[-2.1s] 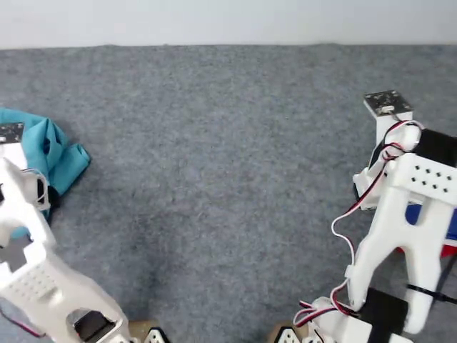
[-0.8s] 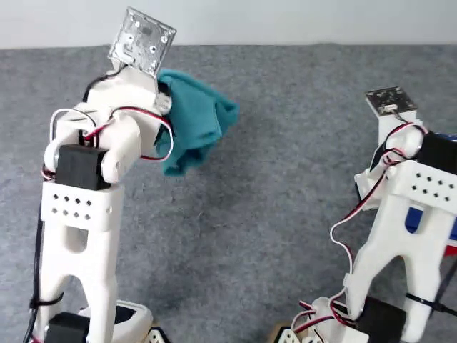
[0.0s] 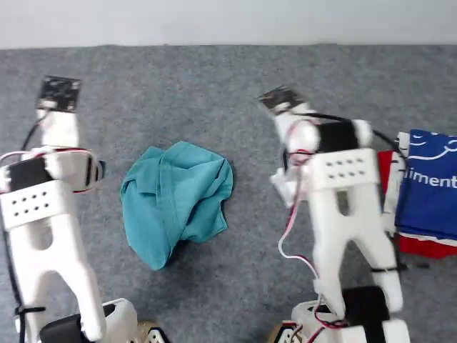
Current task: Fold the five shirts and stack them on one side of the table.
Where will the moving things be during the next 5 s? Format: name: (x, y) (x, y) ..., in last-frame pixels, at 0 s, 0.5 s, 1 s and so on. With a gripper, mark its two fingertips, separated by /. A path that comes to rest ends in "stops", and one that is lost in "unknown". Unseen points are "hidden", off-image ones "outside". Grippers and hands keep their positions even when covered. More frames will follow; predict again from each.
teal shirt: (175, 199) (175, 199) (175, 199) (175, 199) (176, 199) (198, 179) (267, 169) (275, 164) (265, 194) (263, 213) (263, 216)
left gripper: (77, 170)/(102, 171) (37, 188)/(60, 182) (24, 197)/(46, 189) (21, 199)/(44, 191) (21, 199)/(44, 191) (59, 182)/(83, 180) (106, 178)/(129, 182) (141, 180)/(163, 188) (94, 167)/(119, 169) (53, 170)/(78, 167) (45, 171)/(71, 167)
right gripper: (285, 186)/(298, 178) (208, 199)/(224, 187) (191, 210)/(205, 198) (194, 212)/(199, 208) (204, 197)/(208, 193) (242, 138)/(248, 133) (286, 98)/(295, 92) (292, 93)/(301, 87) (261, 134)/(269, 128) (236, 200)/(245, 190) (233, 203)/(244, 192)

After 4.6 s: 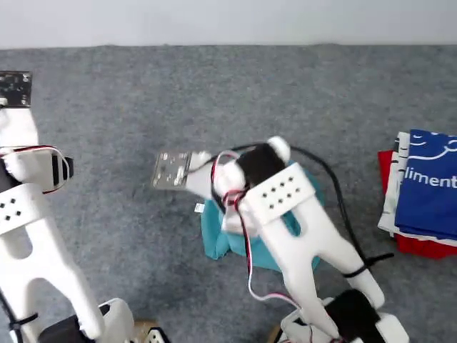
teal shirt: (263, 216) (263, 216) (261, 215) (256, 214) (251, 212) (251, 212) (251, 212) (251, 212) (251, 213) (256, 215) (276, 207)
left gripper: (46, 171)/(71, 168) (45, 171)/(71, 167) (41, 172)/(66, 168) (30, 178)/(54, 172) (19, 183)/(41, 176) (24, 187)/(47, 181) (24, 187)/(47, 181) (24, 187)/(47, 181) (29, 192)/(53, 187) (36, 192)/(61, 189) (61, 180)/(89, 182)
right gripper: (232, 214)/(241, 203) (233, 200)/(245, 189) (216, 199)/(230, 187) (200, 198)/(213, 185) (184, 198)/(196, 184) (192, 209)/(205, 197) (199, 212)/(208, 202) (201, 211)/(207, 205) (203, 206)/(208, 202) (227, 184)/(233, 179) (323, 193)/(329, 186)

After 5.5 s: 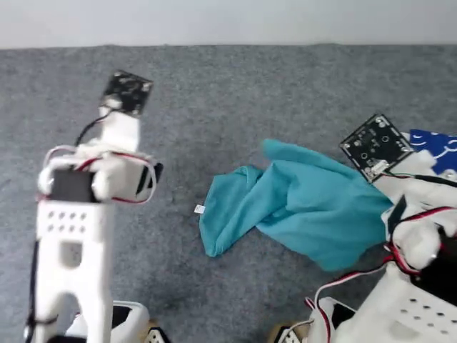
teal shirt: (300, 207) (299, 211) (293, 216) (291, 218) (289, 222) (281, 234) (279, 232) (278, 232) (280, 232) (276, 207) (275, 153)
left gripper: (134, 165)/(160, 171) (201, 146)/(219, 156) (244, 144)/(259, 155) (257, 162)/(271, 173) (257, 184)/(261, 188) (234, 215)/(240, 218) (230, 182)/(241, 188) (232, 181)/(244, 189) (244, 181)/(250, 186) (232, 134)/(237, 138) (207, 74)/(214, 79)
right gripper: (393, 208)/(398, 202) (389, 211)/(395, 204) (364, 214)/(369, 207) (358, 214)/(364, 208) (358, 214)/(364, 208) (358, 214)/(364, 208) (358, 212)/(364, 205) (358, 212)/(363, 205) (357, 206)/(362, 200) (361, 200)/(367, 194) (397, 142)/(410, 132)

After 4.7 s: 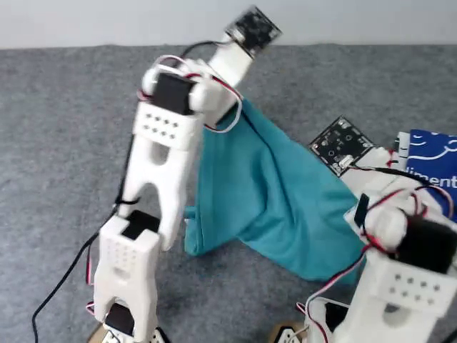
teal shirt: (273, 194) (281, 134) (282, 137) (254, 179) (275, 182) (275, 212) (265, 207) (252, 192) (251, 186) (251, 182) (252, 178)
left gripper: (224, 111)/(230, 115) (188, 54)/(195, 62) (113, 38)/(123, 59) (46, 65)/(61, 91) (56, 113)/(68, 134) (52, 156)/(62, 178) (84, 144)/(93, 162) (125, 118)/(132, 131) (137, 114)/(144, 124) (142, 115)/(148, 123) (147, 116)/(153, 122)
right gripper: (363, 198)/(369, 191) (420, 111)/(432, 100) (455, 96)/(456, 85) (456, 141)/(456, 127) (456, 159)/(456, 142) (456, 172)/(456, 157) (413, 139)/(417, 125) (359, 94)/(367, 82) (348, 82)/(356, 71) (347, 79)/(356, 68) (347, 76)/(355, 65)

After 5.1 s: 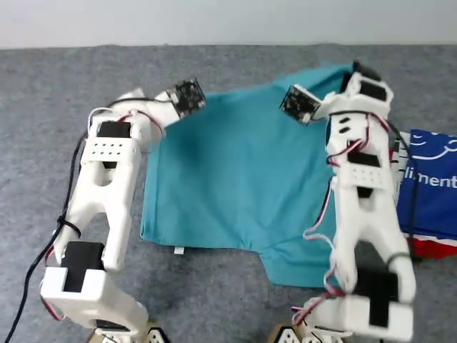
teal shirt: (252, 177) (254, 200) (257, 211) (257, 213) stops
left gripper: (148, 116)/(154, 122) (144, 169)/(150, 172) (149, 203)/(154, 205) (152, 216)/(158, 217) (146, 215)/(158, 218) (141, 204)/(157, 209) (146, 199)/(161, 205) (154, 231)/(165, 234) (159, 219)/(168, 222) (162, 206)/(172, 209) (164, 198)/(174, 202)
right gripper: (347, 75)/(355, 64) (345, 136)/(351, 131) (340, 204)/(346, 200) (341, 232)/(347, 228) (348, 235)/(357, 232) (350, 227)/(362, 224) (335, 227)/(347, 222) (317, 246)/(330, 241) (341, 240)/(353, 237) (334, 262)/(346, 259) (324, 276)/(336, 273)

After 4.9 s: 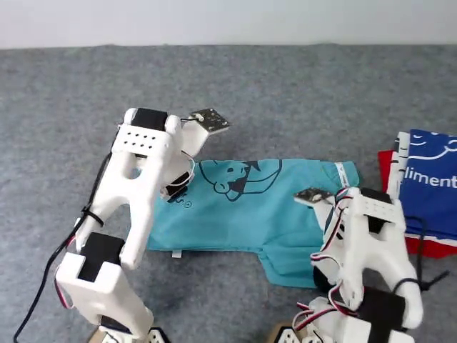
teal shirt: (255, 214) (255, 214) (255, 214) (255, 214) (255, 214) (255, 214) (255, 214) (255, 214) (253, 212) (246, 205) (243, 200)
left gripper: (164, 198)/(174, 202) (164, 198)/(174, 202) (166, 197)/(177, 201) (189, 196)/(199, 201) (246, 223)/(254, 232) (290, 261)/(295, 275) (294, 274)/(298, 289) (295, 273)/(299, 284) (297, 265)/(300, 270) (289, 227)/(292, 232) (283, 207)/(288, 213)
right gripper: (321, 285)/(333, 283) (330, 254)/(342, 251) (323, 275)/(335, 272) (337, 249)/(349, 245) (359, 230)/(373, 226) (365, 226)/(380, 222) (366, 229)/(381, 224) (364, 228)/(379, 224) (364, 226)/(379, 222) stops

